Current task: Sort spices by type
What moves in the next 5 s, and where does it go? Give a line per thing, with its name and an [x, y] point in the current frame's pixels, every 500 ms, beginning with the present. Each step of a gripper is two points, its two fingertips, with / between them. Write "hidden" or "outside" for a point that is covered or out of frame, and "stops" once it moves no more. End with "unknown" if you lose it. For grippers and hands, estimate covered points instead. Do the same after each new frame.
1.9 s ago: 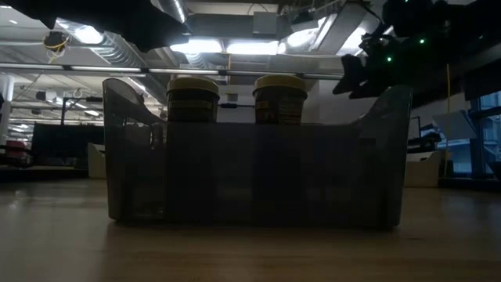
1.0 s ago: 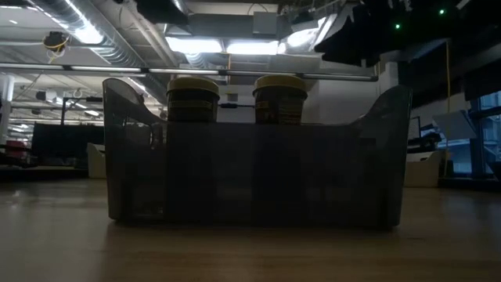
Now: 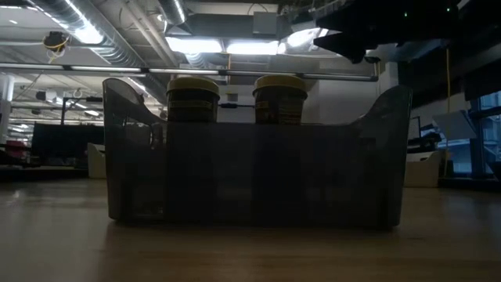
small spice jar with dark cap: hidden hidden hidden hidden hidden hidden hidden hidden hidden [142, 85] [195, 94]
robot's left gripper: outside [88, 1]/outside outside outside outside outside outside outside [68, 62]/[51, 50] [151, 72]/[148, 65] [198, 82]/[198, 76]
robot's right gripper: [315, 17]/[314, 36] [315, 6]/[314, 27] outside/[314, 17] stops

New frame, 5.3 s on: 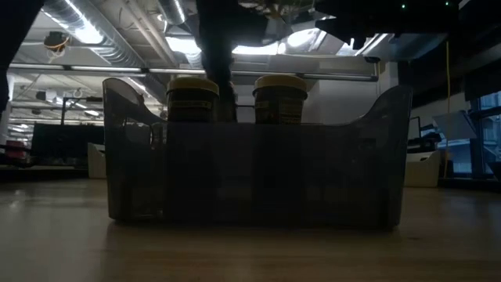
small spice jar with dark cap: [224, 107] [239, 124] [253, 137] [256, 139] stops
robot's left gripper: [223, 97]/[223, 93] [243, 133]/[243, 132] [254, 137]/[253, 137] [256, 144]/[255, 145] [264, 132]/[262, 133] [243, 65]/[243, 58] [207, 53]/[207, 41] [212, 41]/[211, 30] [204, 63]/[201, 58] [203, 67]/[198, 63] [202, 69]/[197, 65]
robot's right gripper: [314, 1]/[315, 18] [314, 1]/[315, 19] [313, 10]/[317, 25] [313, 10]/[317, 25] [313, 10]/[317, 25] [313, 10]/[316, 26] [311, 14]/[311, 29] [285, 42]/[288, 54] [259, 44]/[264, 58] [238, 52]/[245, 67] [237, 93]/[246, 103]

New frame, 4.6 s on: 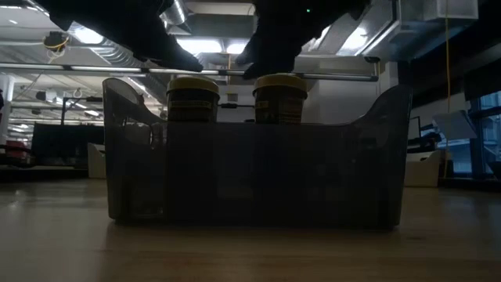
small spice jar with dark cap: [257, 139] [257, 139] [257, 139] [258, 139] [278, 118] [307, 92] [337, 88] [364, 105] hidden hidden hidden
robot's right gripper: [235, 59]/[243, 74] [237, 94]/[246, 104] [242, 129]/[251, 136] [247, 138]/[253, 141] [255, 124]/[262, 127] [294, 75]/[302, 77] [334, 67]/[344, 67] [362, 92]/[374, 88] [373, 117]/[387, 115] [369, 130]/[384, 129] [369, 138]/[384, 137]

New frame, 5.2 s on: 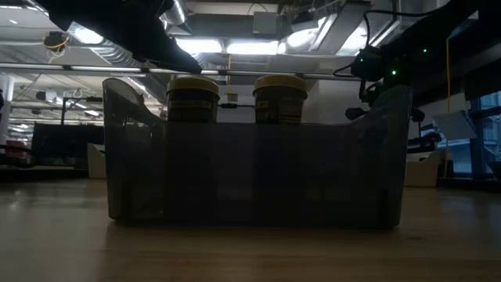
robot's right gripper: [369, 140]/[384, 139] [370, 140]/[385, 139] [369, 143]/[385, 143] [375, 142]/[390, 140] [370, 137]/[385, 136] [370, 148]/[385, 147] [369, 151]/[384, 149] [366, 147]/[387, 144] [362, 110]/[381, 110] [367, 89]/[378, 92] [391, 68]/[395, 80]

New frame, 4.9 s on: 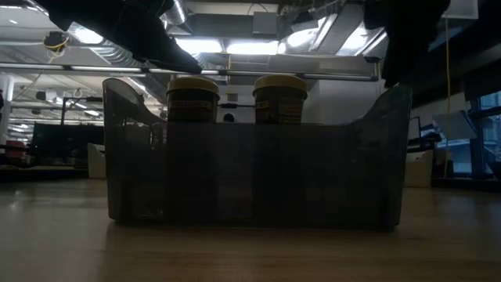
robot's left gripper: [201, 69]/[197, 65] [202, 69]/[198, 64] [201, 69]/[198, 64] [205, 61]/[202, 56] [209, 52]/[206, 47] stops
robot's right gripper: [385, 73]/[390, 82] [435, 46]/[433, 69] [499, 15]/[494, 53] outside outside outside outside outside outside outside outside

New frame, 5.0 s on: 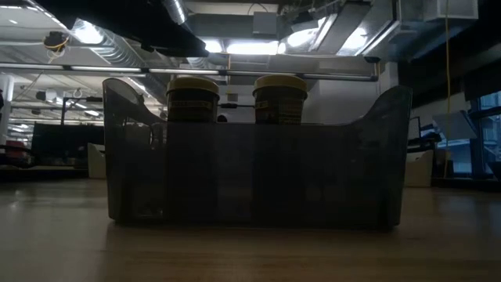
robot's right gripper: outside outside outside outside outside [499, 79]/outside [417, 94]/[429, 92] [395, 104]/[406, 98] [384, 110]/[396, 103] [374, 115]/[387, 110] [371, 133]/[385, 129]

